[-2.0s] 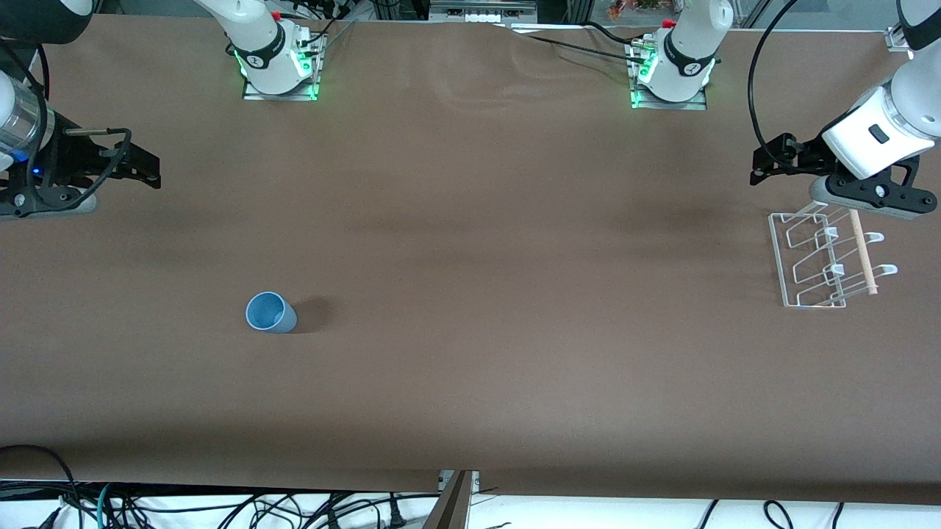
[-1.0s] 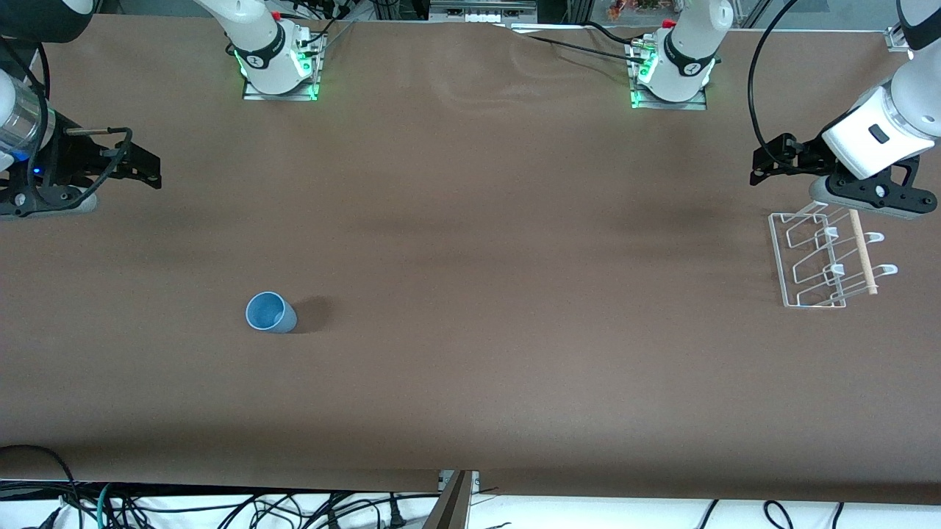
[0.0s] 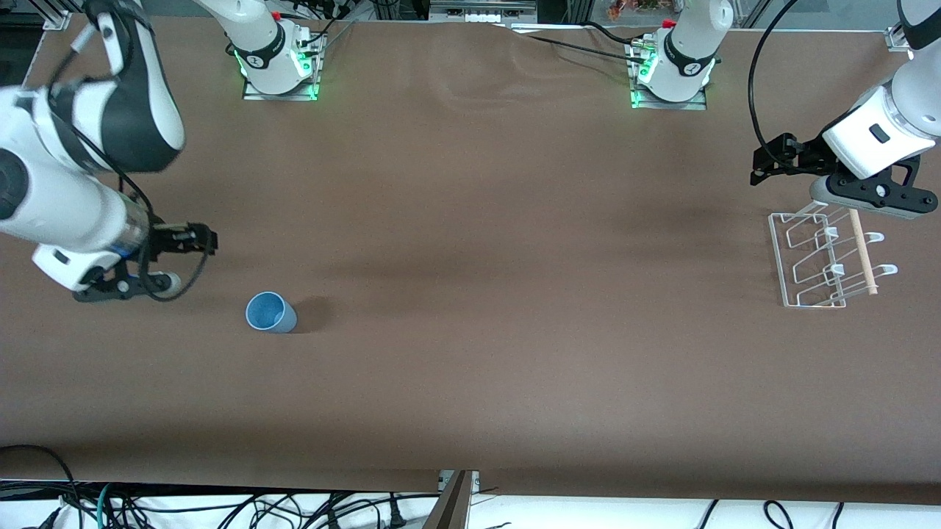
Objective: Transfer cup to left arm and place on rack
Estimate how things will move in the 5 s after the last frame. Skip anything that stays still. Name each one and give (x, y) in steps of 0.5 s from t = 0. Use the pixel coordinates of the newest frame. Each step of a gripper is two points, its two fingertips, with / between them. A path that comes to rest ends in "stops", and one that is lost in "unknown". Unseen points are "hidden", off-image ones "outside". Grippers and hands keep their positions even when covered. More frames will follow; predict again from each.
blue cup: (271, 312) (271, 312) (271, 312) (271, 312) (272, 311) (280, 309) (330, 301) (381, 292) (432, 282) (483, 254) (500, 246)
robot's left gripper: (753, 180)/(809, 193) (754, 180)/(809, 193) (754, 181)/(809, 193) (754, 181)/(809, 193) (754, 181)/(809, 193) (754, 181)/(809, 193) (755, 181)/(811, 194) (756, 182)/(811, 194) (724, 188)/(772, 202) (685, 190)/(719, 213) (648, 217)/(662, 249)
robot's right gripper: (159, 258)/(211, 252) (199, 293)/(244, 288) (212, 308)/(254, 304) (217, 312)/(259, 308) (231, 313)/(259, 310) (253, 311)/(255, 311) (270, 320)/(272, 319) (333, 313)/(334, 313) (409, 282)/(411, 282) (461, 254)/(462, 254) (488, 241)/(489, 241)

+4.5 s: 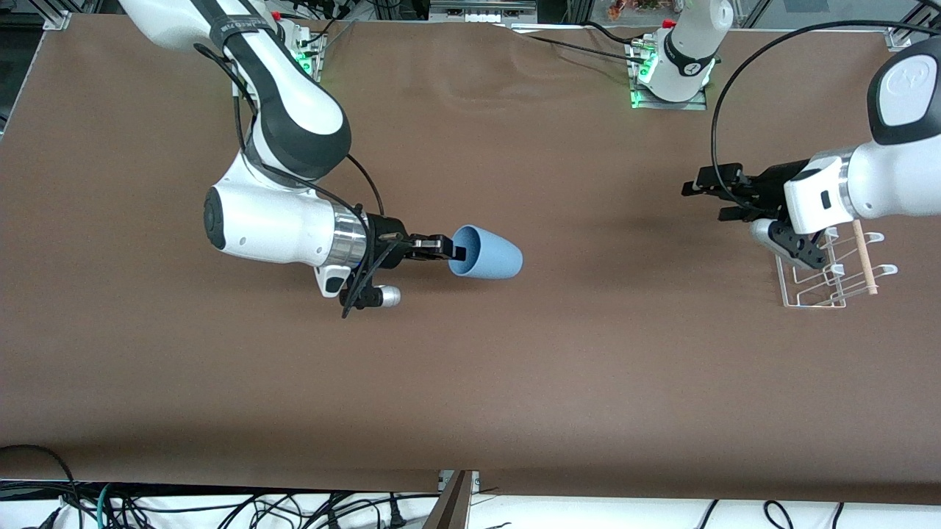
blue cup: (485, 253) (500, 245) (515, 238) (523, 235) (530, 234) (532, 234) (532, 234) (531, 236) (534, 238) (551, 234) (588, 222)
robot's left gripper: (683, 191)/(716, 214) (647, 218)/(660, 250) (640, 215)/(642, 264) (603, 231)/(600, 286) (585, 214)/(580, 272) (543, 204)/(539, 262) (539, 211)/(537, 266) (535, 217)/(534, 262) (538, 219)/(538, 264) (548, 214)/(549, 258) (617, 200)/(624, 241)
robot's right gripper: (462, 254)/(464, 254) (488, 241)/(490, 241) (493, 238)/(494, 238) (499, 234)/(501, 234) (507, 233)/(509, 232) (507, 235)/(509, 235) (507, 235)/(509, 235) (506, 237)/(508, 237) (498, 239)/(513, 238) (462, 254)/(491, 254) (399, 265)/(426, 267)

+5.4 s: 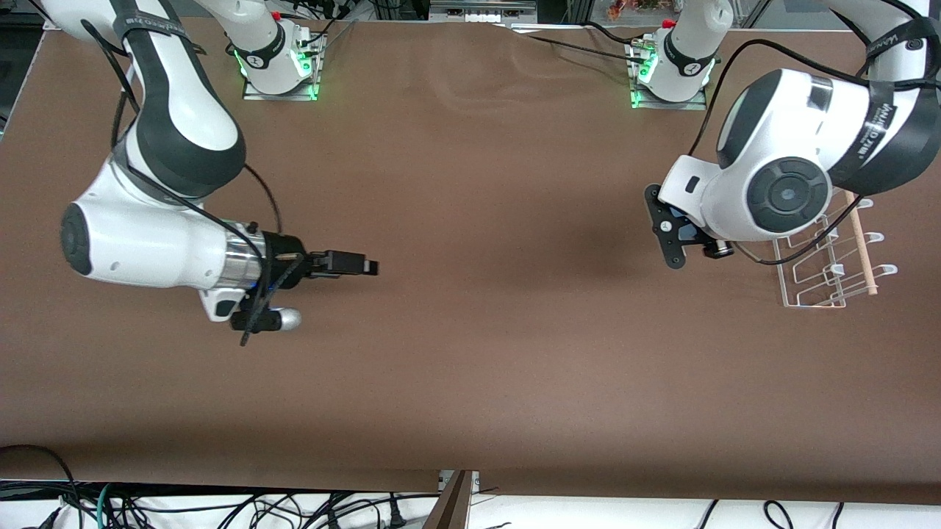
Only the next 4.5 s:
blue cup: hidden hidden (830, 214) (839, 208) (850, 193) (848, 189) (843, 191) hidden hidden hidden
robot's left gripper: (686, 194)/(699, 233) (746, 161)/(776, 190) (804, 200)/(837, 226) (825, 199)/(850, 228) (835, 183)/(858, 211) (836, 178)/(857, 206) (830, 179)/(850, 208) (831, 185)/(861, 218) (777, 187)/(827, 205) (743, 211)/(801, 221)
robot's right gripper: (341, 271)/(376, 269) (220, 277)/(265, 273) (104, 254)/(164, 256) (86, 217)/(146, 220) (84, 209)/(145, 208) (93, 208)/(155, 204) stops

